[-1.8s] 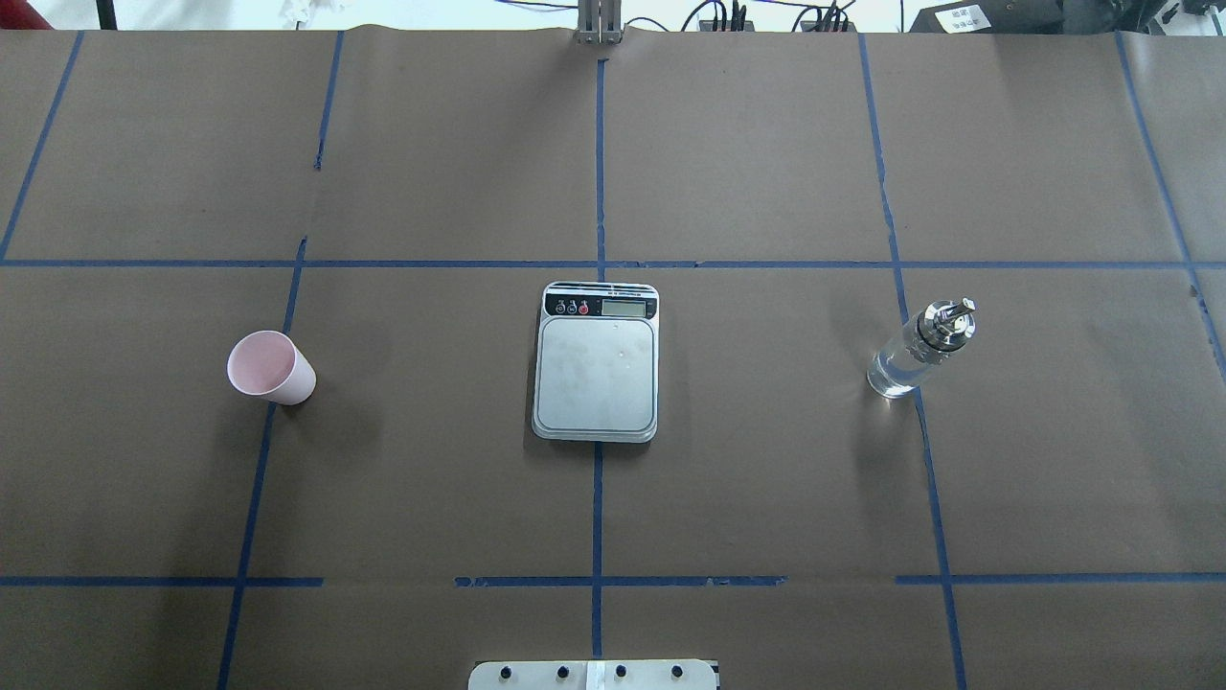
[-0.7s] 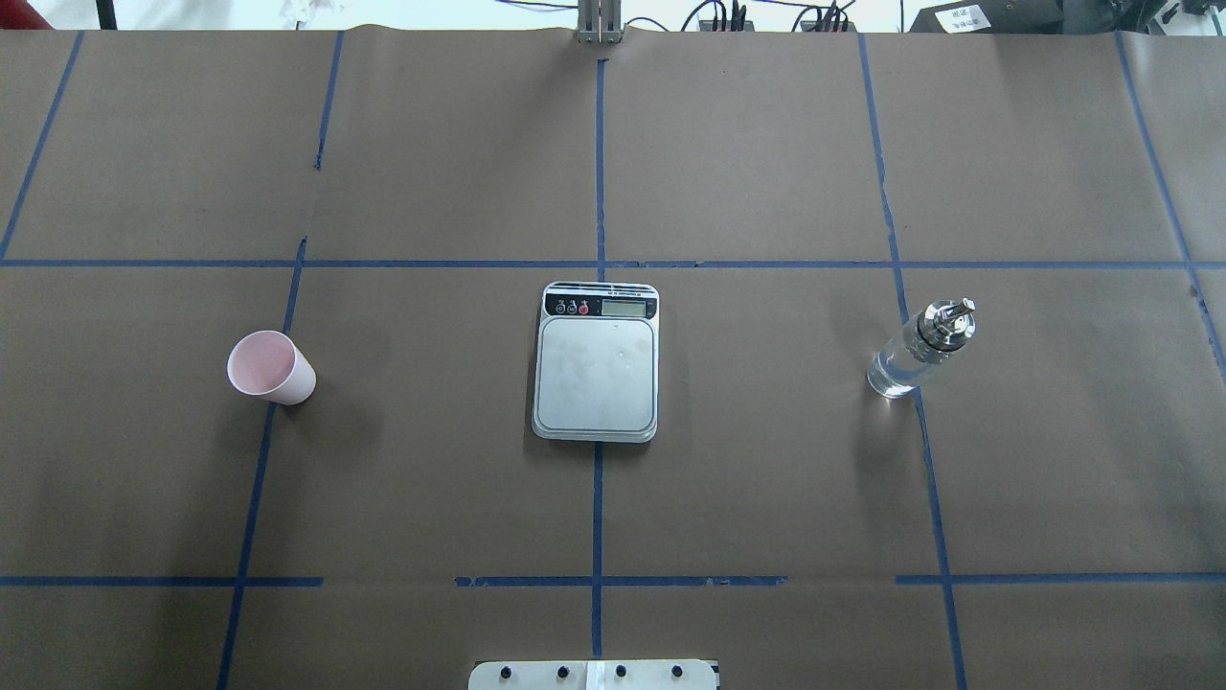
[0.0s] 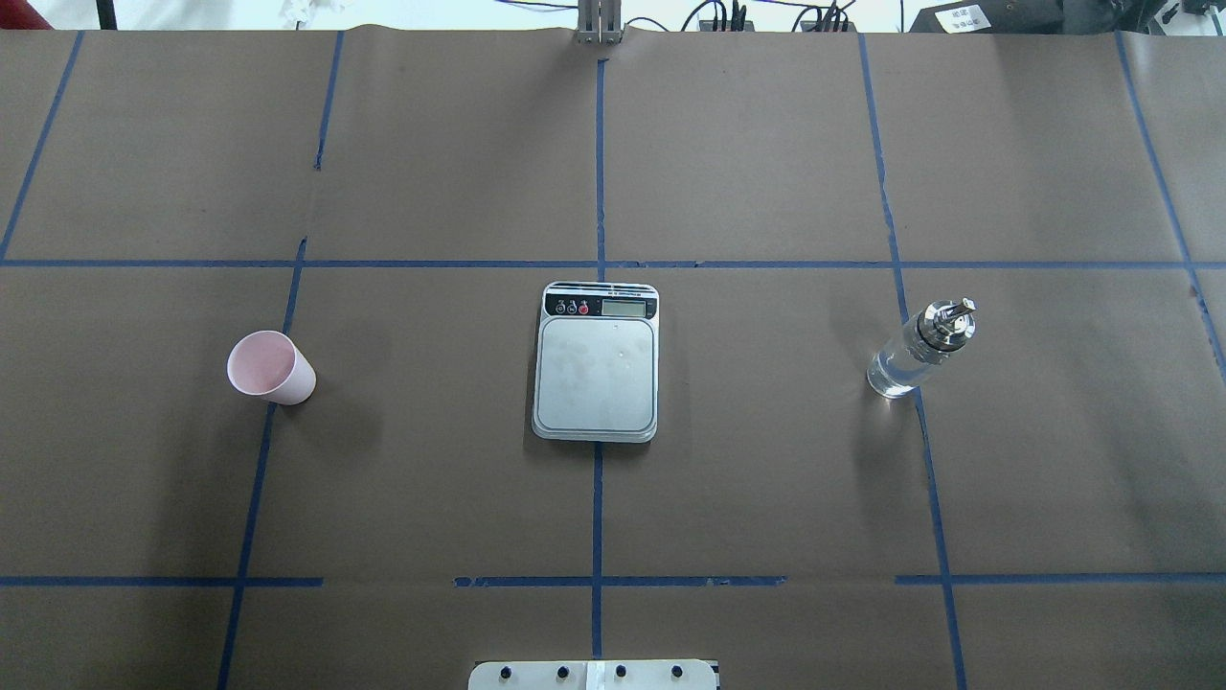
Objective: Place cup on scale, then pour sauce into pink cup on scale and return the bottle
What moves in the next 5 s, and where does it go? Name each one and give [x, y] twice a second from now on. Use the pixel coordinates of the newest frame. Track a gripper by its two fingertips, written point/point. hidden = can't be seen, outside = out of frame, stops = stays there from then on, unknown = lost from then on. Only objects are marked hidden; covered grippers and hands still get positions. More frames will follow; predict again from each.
pink cup: [272, 368] [272, 368] [272, 368] [272, 368] [290, 360] [308, 352] [327, 343] [408, 344] [525, 346] [585, 348] [584, 349]
robot's left gripper: outside outside/[2, 226] [119, 267]/[180, 275] [208, 328]/[246, 329] [230, 353]/[264, 355] [248, 357]/[250, 357] [291, 339]/[293, 339] [479, 331]/[481, 331] [554, 333]/[556, 333] [548, 333]/[558, 331] [523, 325]/[572, 319]

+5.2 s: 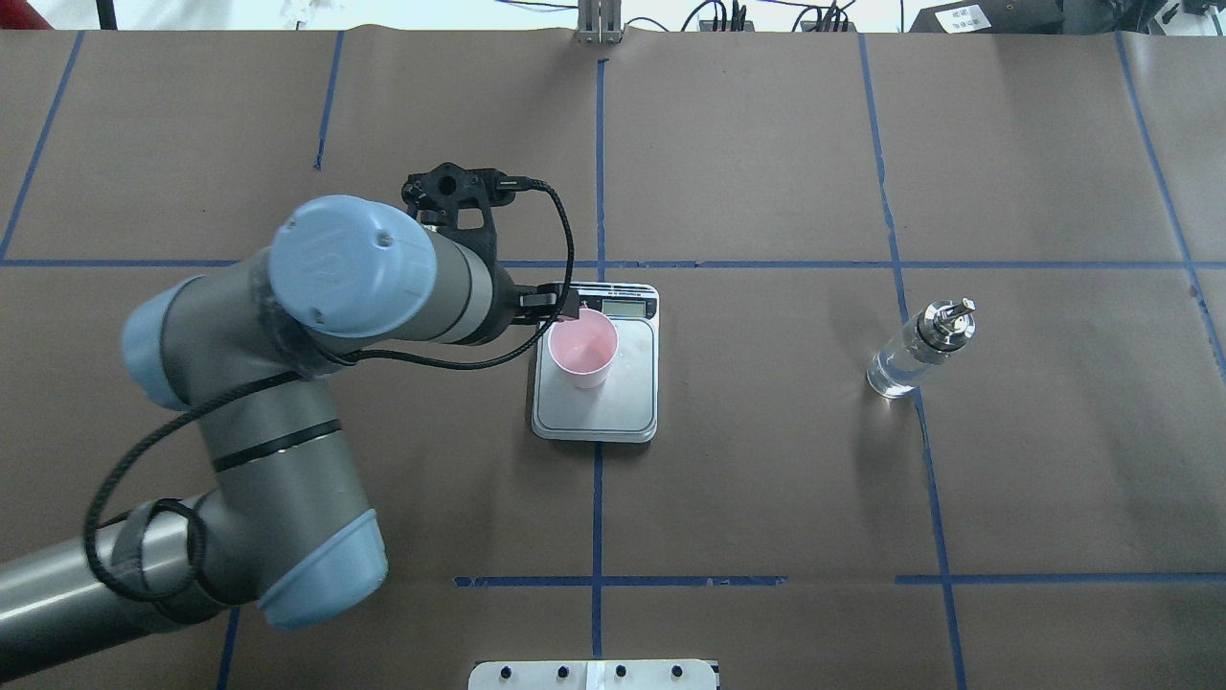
robot's left gripper: [479, 312]/[551, 310] [271, 238]/[350, 269] outside outside outside outside outside outside stops
robot's right gripper: outside [1201, 227]/outside [1074, 228]/[1139, 222] [999, 271]/[1078, 271] [982, 345]/[1064, 342] [924, 391]/[1004, 388] [894, 388]/[967, 385] [867, 380]/[938, 377] [870, 368]/[940, 365] [872, 348]/[942, 346] [884, 334]/[935, 333]

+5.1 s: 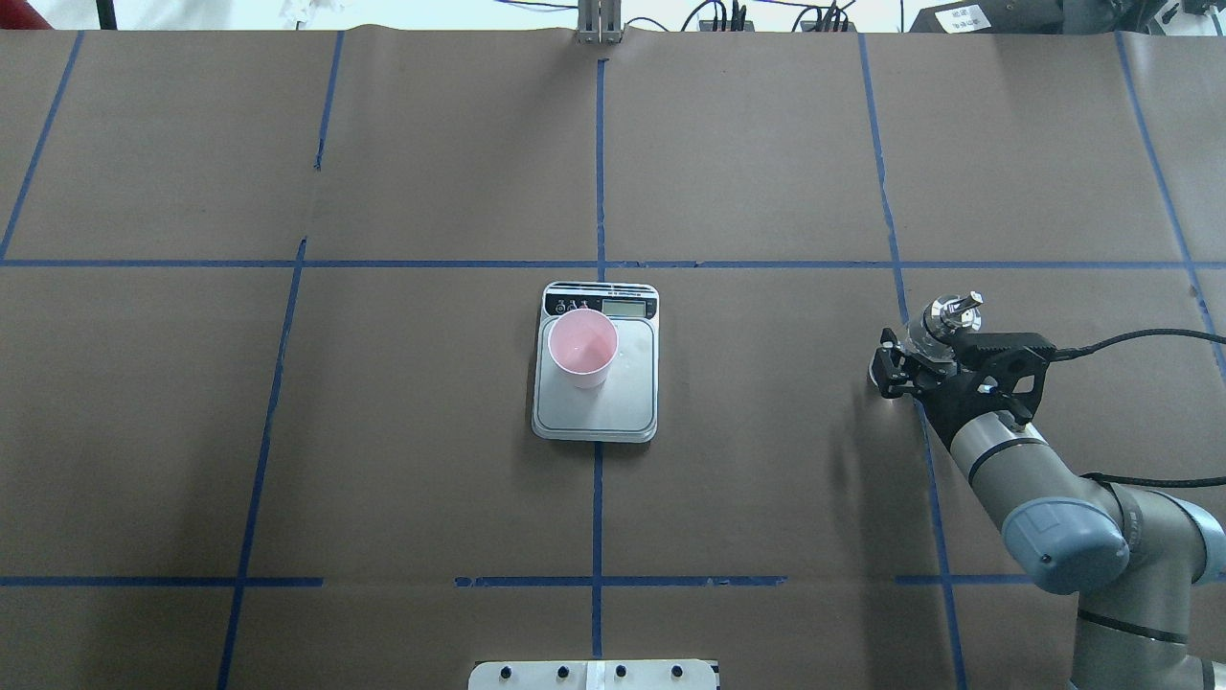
clear bottle with metal spout: [923, 345] [917, 336] [881, 318] [832, 297] [801, 288] [754, 280] [736, 276] [737, 283] [732, 283] [723, 278] [718, 273]
robot's right gripper: [886, 332]/[935, 332] [883, 324]/[933, 322] [834, 302]/[886, 294] [783, 282]/[836, 269] [761, 280]/[814, 261] [722, 276]/[772, 251] [721, 276]/[764, 246] [729, 279]/[760, 246] [731, 283]/[757, 249] [718, 274]/[734, 238] [719, 269]/[725, 233]

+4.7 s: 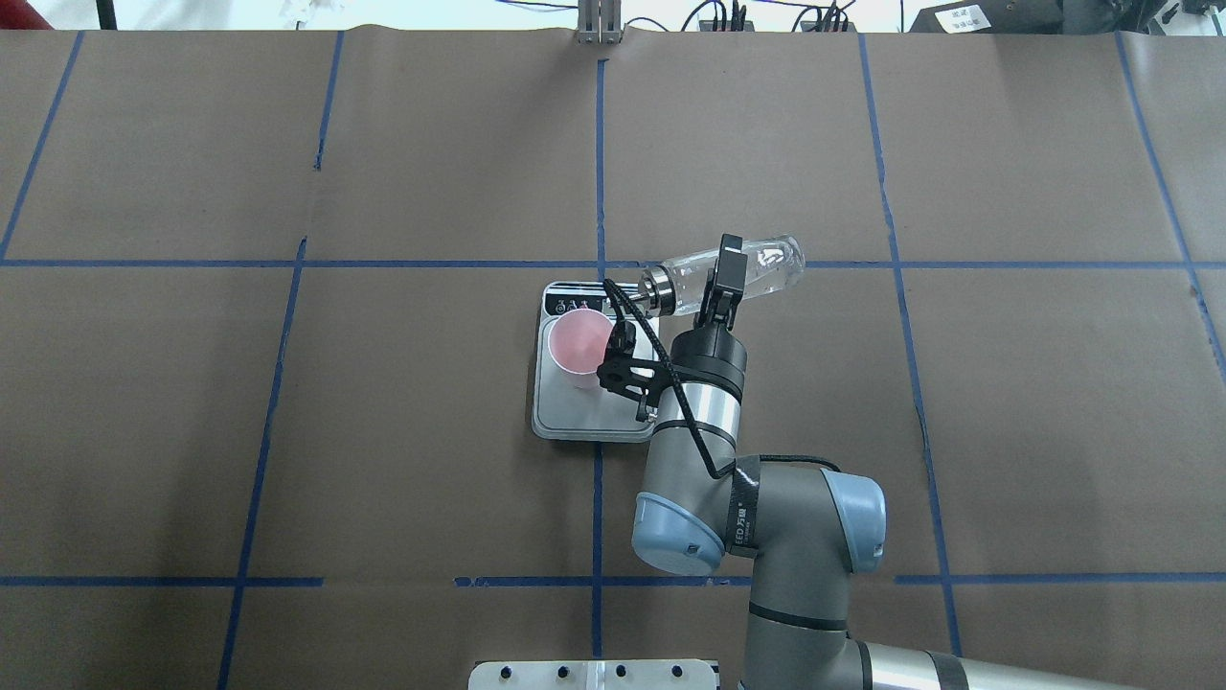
clear bottle with metal spout: [720, 276] [718, 272] [716, 270] [715, 270] [715, 270] [715, 270] [712, 270] [710, 270] [718, 284] [766, 287] [818, 294]
robot's right gripper: [718, 273]/[731, 237] [720, 267]/[722, 231] [722, 265]/[718, 231] [722, 265]/[718, 231] [722, 265]/[718, 231] [722, 265]/[718, 230] [717, 263]/[717, 227] [698, 271]/[718, 234] [693, 279]/[736, 246] [708, 278]/[762, 257] [776, 294]/[831, 287]

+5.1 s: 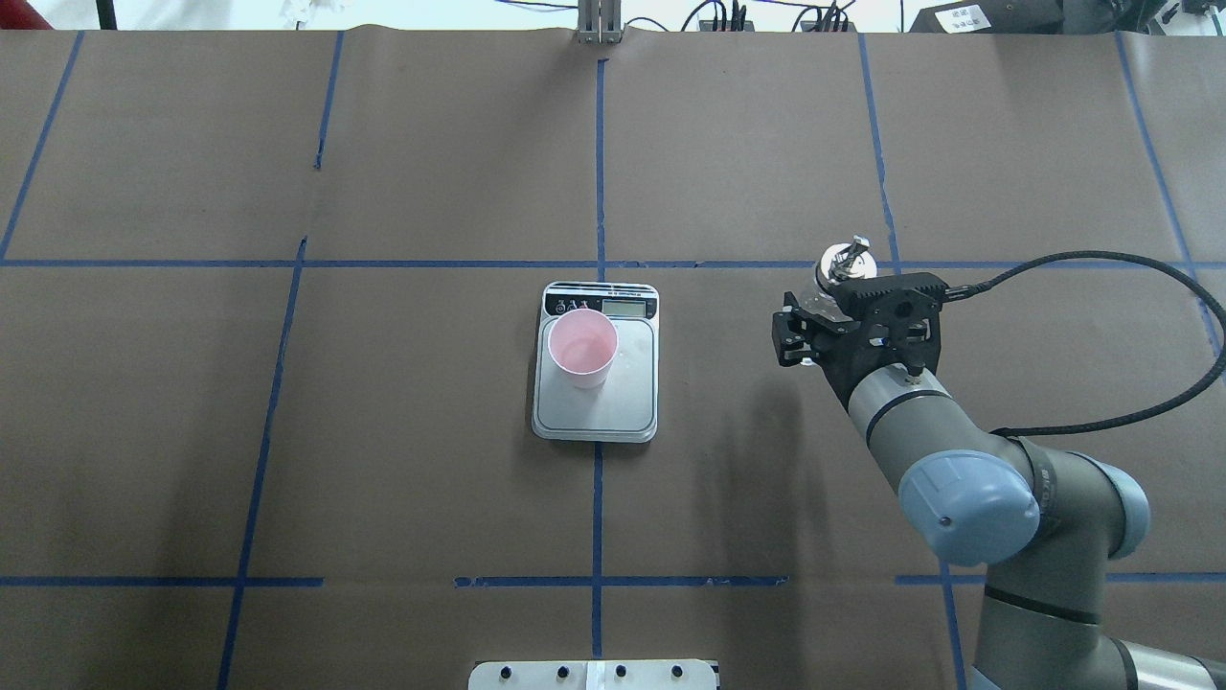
clear bottle with metal spout: [831, 301] [897, 314] [912, 321] [910, 339] stops
robot's right gripper: [793, 297]/[847, 291] [862, 300]/[917, 299] [873, 305]/[927, 308] [873, 320]/[925, 322] [879, 328]/[930, 329] [880, 330]/[931, 331] [877, 330]/[929, 331] [872, 331]/[929, 332] [866, 336]/[940, 336] [870, 337]/[944, 338] [862, 363]/[936, 361]

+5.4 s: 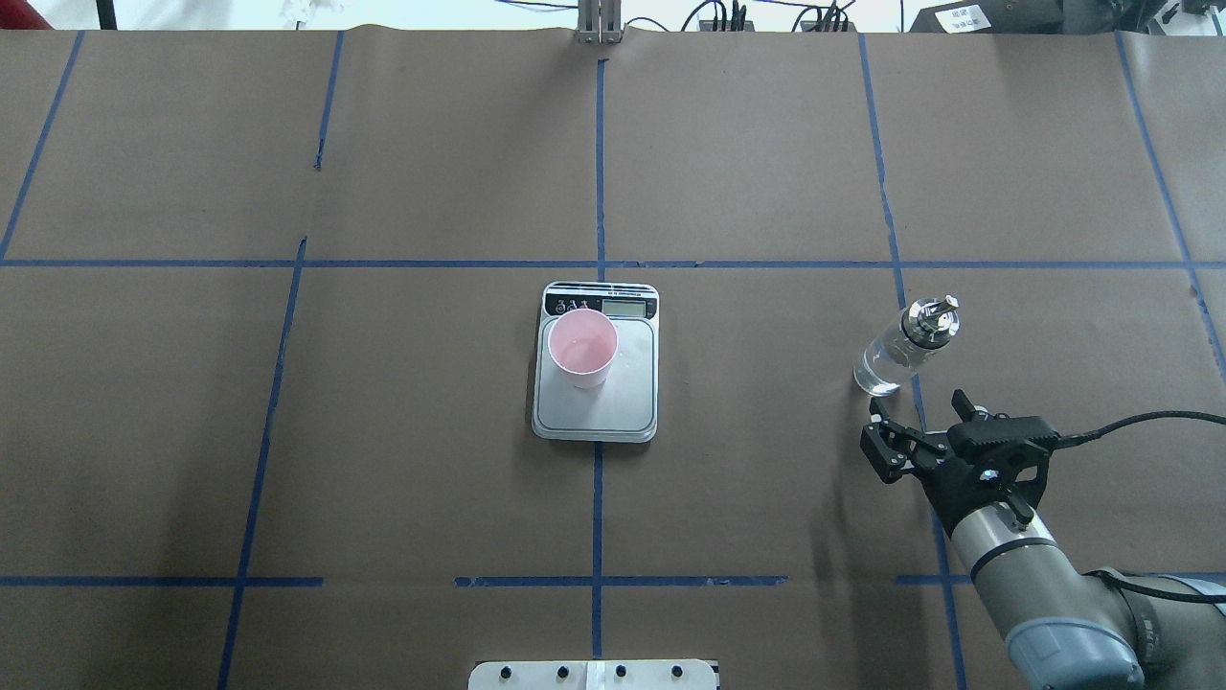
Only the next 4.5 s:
robot's right gripper: [874, 398]/[949, 391] [899, 423]/[976, 413] [951, 397]/[1030, 383] [1019, 355]/[1096, 336] [1140, 314]/[1213, 285] outside outside outside outside outside

